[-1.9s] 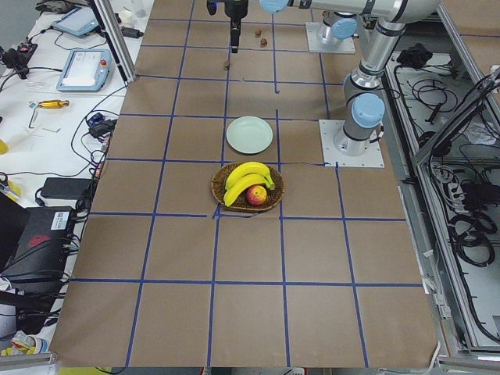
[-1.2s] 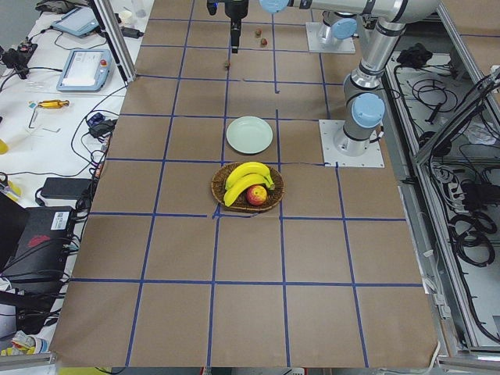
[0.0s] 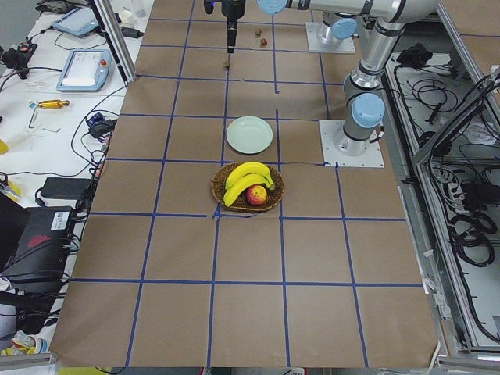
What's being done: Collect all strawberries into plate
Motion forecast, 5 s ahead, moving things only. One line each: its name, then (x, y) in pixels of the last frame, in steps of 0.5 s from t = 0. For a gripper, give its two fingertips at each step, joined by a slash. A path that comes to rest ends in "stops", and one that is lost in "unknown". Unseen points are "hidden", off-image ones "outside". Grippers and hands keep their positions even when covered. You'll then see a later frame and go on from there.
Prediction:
red strawberry: (258, 32) (258, 32) (258, 32) (258, 32) (258, 32) (258, 32) (251, 42) (243, 56) (250, 76) (254, 88) (254, 88)
robot's right gripper: outside outside (240, 3)/outside (251, 22)/(248, 12) (260, 36)/(257, 27) (260, 36)/(258, 31) (248, 33)/(248, 30) (243, 58)/(245, 54) (253, 87)/(255, 83) (252, 89)/(256, 80) (246, 57)/(248, 46)

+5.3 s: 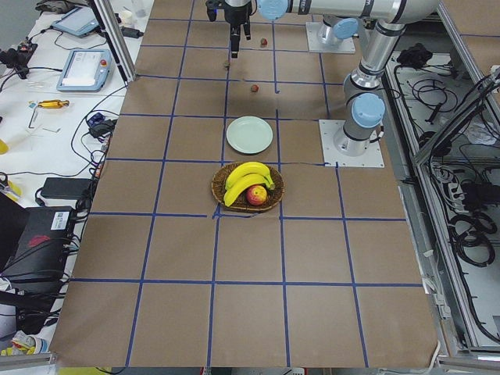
red strawberry: (263, 42) (263, 42) (263, 42) (259, 50) (250, 65) (241, 80) (233, 85) (227, 87) stops
robot's right gripper: (248, 40)/(248, 29) (261, 41)/(259, 31) (265, 47)/(263, 37) (261, 45)/(261, 41) (249, 58)/(249, 54) (239, 83)/(241, 80) (238, 88)/(241, 82) (233, 75)/(237, 64) (227, 63)/(230, 52) (225, 67)/(229, 57) (226, 66)/(228, 62)

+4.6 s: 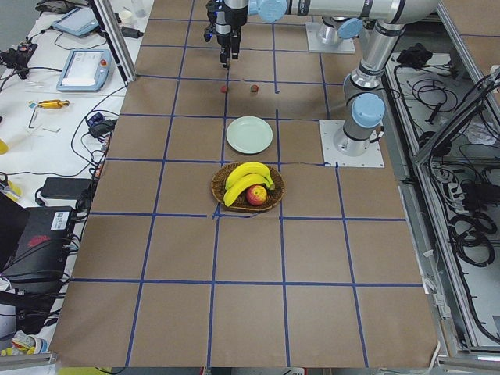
green-topped strawberry: (227, 64) (226, 63) (237, 74) (248, 85) (250, 90) (252, 95) (253, 99) stops
robot's left gripper: (235, 60)/(235, 45) (236, 60)/(236, 44) (235, 60)/(236, 44) (235, 59)/(236, 44) (236, 59)/(236, 44) (236, 59)/(236, 44) (236, 59)/(236, 44) (236, 60)/(236, 45) (238, 64)/(238, 49) (244, 84)/(246, 70) (251, 103)/(252, 90)
robot's right gripper: (225, 67)/(229, 58) (226, 66)/(228, 61) (227, 64)/(229, 60) (251, 92)/(253, 88) (251, 99)/(253, 93) (241, 73)/(245, 62) (237, 25)/(237, 13) outside outside outside outside

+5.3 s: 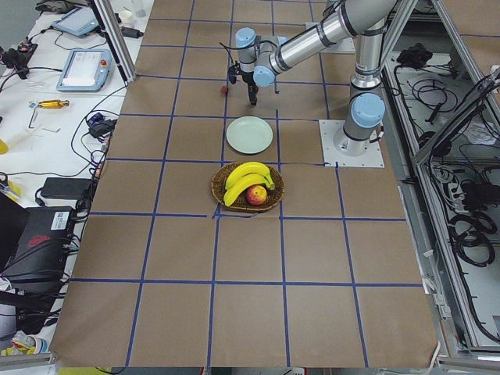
red strawberry: (224, 89) (224, 89) (224, 89) (224, 89) (224, 89) (224, 89) (224, 89) (224, 89) (225, 89) (229, 95) (237, 110)
green-topped strawberry: (253, 99) (250, 102) (247, 105) (247, 110) (252, 117) (256, 124) stops
robot's left gripper: (254, 105)/(253, 93) (255, 106)/(255, 97) (250, 103)/(250, 99) (244, 122)/(245, 117) (250, 130)/(251, 123) (236, 109)/(236, 96) (225, 96)/(224, 83) (225, 97)/(223, 87) (222, 92)/(221, 87) (229, 101)/(230, 97) (248, 128)/(249, 123)

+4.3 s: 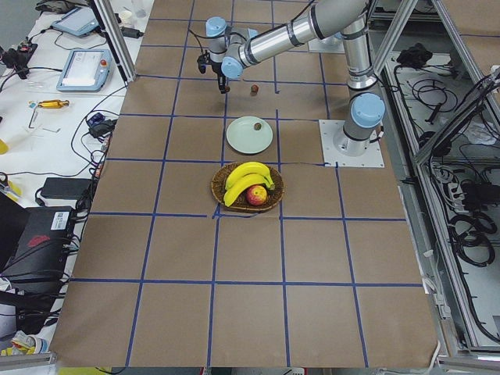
red strawberry: (254, 88) (254, 88) (254, 88) (254, 88) (254, 88) (251, 94) (248, 102) (245, 109) (243, 120) (241, 132) (238, 145)
red strawberry: (225, 89) (234, 104) (242, 118) (251, 133) stops
robot's left gripper: (224, 94)/(223, 90) (241, 117)/(242, 113) (254, 132)/(255, 126) (247, 105)/(246, 93) (252, 90)/(250, 79) (255, 93)/(254, 84) (253, 91)/(253, 87) (246, 108)/(247, 104) (244, 126)/(245, 121) (239, 119)/(239, 108) (233, 81)/(235, 65)

